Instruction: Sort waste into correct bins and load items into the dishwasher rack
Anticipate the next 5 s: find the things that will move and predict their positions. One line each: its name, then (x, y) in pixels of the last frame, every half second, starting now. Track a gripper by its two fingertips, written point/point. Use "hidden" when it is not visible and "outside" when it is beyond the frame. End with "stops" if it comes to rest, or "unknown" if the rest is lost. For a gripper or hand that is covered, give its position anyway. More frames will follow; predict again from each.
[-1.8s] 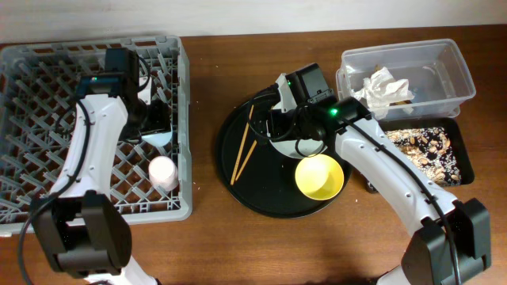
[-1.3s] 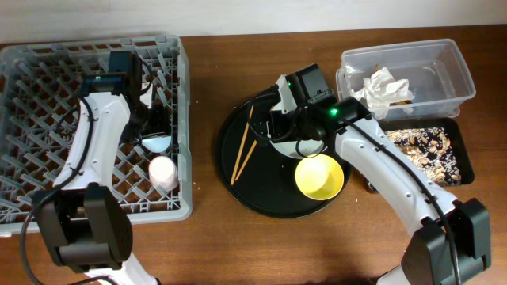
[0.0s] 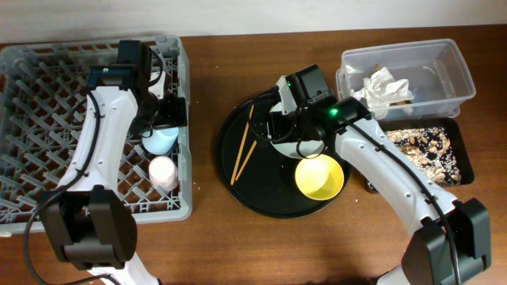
robot's left gripper: (154, 127)/(187, 122) (152, 112)/(185, 107) (157, 121)/(190, 117) (163, 127)/(196, 125) (155, 127)/(189, 126) (151, 128)/(186, 127) (150, 129)/(186, 128) (148, 107)/(187, 105) (242, 117)/(274, 122) (288, 159)/(312, 165) (290, 168)/(308, 172)
robot's right gripper: (252, 133)/(285, 129) (252, 133)/(285, 129) (252, 133)/(285, 129) (252, 133)/(286, 129) (252, 133)/(286, 129) (252, 133)/(286, 129) (253, 134)/(286, 130) (269, 124)/(304, 123) (352, 114)/(387, 129) (353, 117)/(389, 132) (354, 118)/(390, 133)

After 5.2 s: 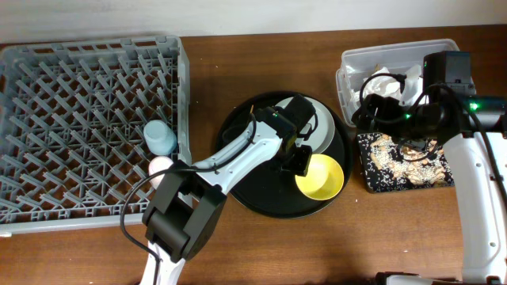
yellow bowl: (319, 177) (319, 177) (301, 157) (283, 138) (235, 112) (160, 84) (112, 67) (121, 67) (129, 66) (133, 69) (146, 76)
robot's left gripper: (290, 168)/(308, 172) (291, 171)/(305, 173) (298, 179)/(298, 179) (279, 149)/(279, 149) (184, 99)/(184, 99) (126, 91)/(126, 91) (85, 78)/(85, 78) (120, 78)/(120, 78) (120, 74)/(120, 74) (125, 76)/(125, 76) (137, 80)/(137, 80)

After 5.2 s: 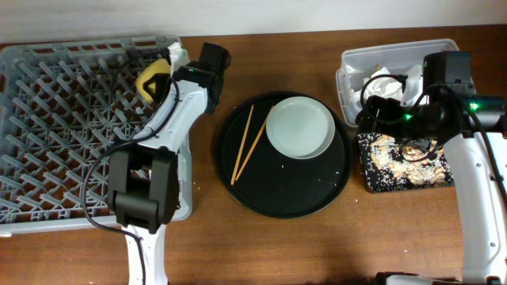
yellow bowl: (154, 80) (161, 94) (162, 95) (162, 95) (162, 95) (162, 95) (162, 95) (162, 95) hidden (162, 95) (162, 95)
pale grey plate: (300, 127) (300, 127) (300, 127) (300, 127) (302, 128) (306, 132) (308, 134) (310, 136) (210, 57) (115, 24) (103, 32)
robot's left gripper: (144, 86)/(155, 87) (164, 87)/(187, 91) (230, 89)/(255, 94) (271, 118)/(289, 121) (263, 122)/(276, 123) (272, 130)/(275, 130) (276, 133)/(278, 134) (278, 131)/(278, 131) (180, 35)/(180, 35) (76, 28)/(76, 28) (81, 52)/(81, 52)

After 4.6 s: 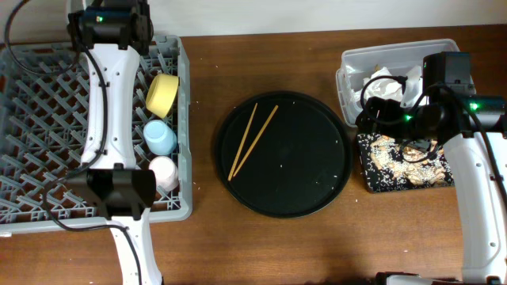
pale grey plate: (97, 20) (105, 35) (113, 51) (119, 62) (121, 69) stops
wooden chopstick: (256, 141) (256, 141) (256, 141) (256, 141) (256, 141) (256, 141) (256, 141) (258, 142) (256, 139) (217, 119) (131, 132)
robot's left gripper: (72, 32)/(72, 32) (84, 55)/(84, 55) (99, 67)/(101, 67) (99, 58)/(140, 55) (164, 77)/(202, 71) (237, 108)/(255, 110) (257, 131)/(269, 135) (256, 132)/(267, 137) (264, 136)/(264, 136) (224, 91)/(224, 91) (123, 107)/(123, 107)
robot's right gripper: (358, 121)/(396, 134) (358, 122)/(396, 135) (358, 123)/(396, 136) (358, 123)/(396, 136) (342, 107)/(377, 119) (336, 120)/(374, 130) (340, 125)/(379, 135) stops

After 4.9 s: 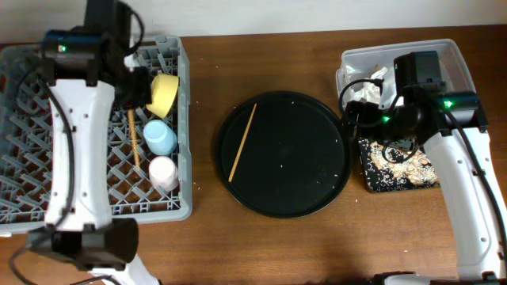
wooden chopstick: (133, 129) (122, 142) (129, 152) (140, 156) stops
wooden chopstick: (242, 142) (242, 142) (242, 142) (242, 142) (242, 142) (242, 142) (242, 142) (228, 130) (183, 118) (126, 136) (138, 148)
robot's left gripper: (132, 101)/(132, 101) (116, 126)/(116, 126) (113, 133)/(132, 133) (187, 99)/(204, 100) (243, 109)/(260, 113) (241, 127)/(253, 130) (241, 139)/(253, 141) (246, 142)/(246, 142) (156, 99)/(156, 99) (126, 128)/(126, 128) (116, 129)/(133, 130)

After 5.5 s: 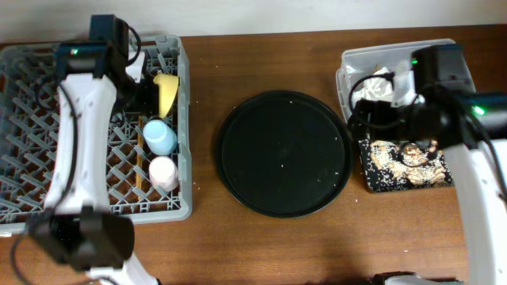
robot's left gripper: (122, 108)/(160, 108) (115, 94)/(162, 95) (115, 93)/(163, 95) (115, 94)/(163, 95) (115, 94)/(163, 95) (115, 94)/(163, 95) (115, 94)/(163, 95) (111, 65)/(163, 71) (131, 162)/(177, 168) (132, 180)/(176, 183) (131, 180)/(176, 183)
robot's right gripper: (353, 125)/(396, 131) (390, 150)/(444, 154) (392, 158)/(446, 162) (398, 135)/(455, 133) (353, 168)/(397, 159) (345, 177)/(385, 168) stops

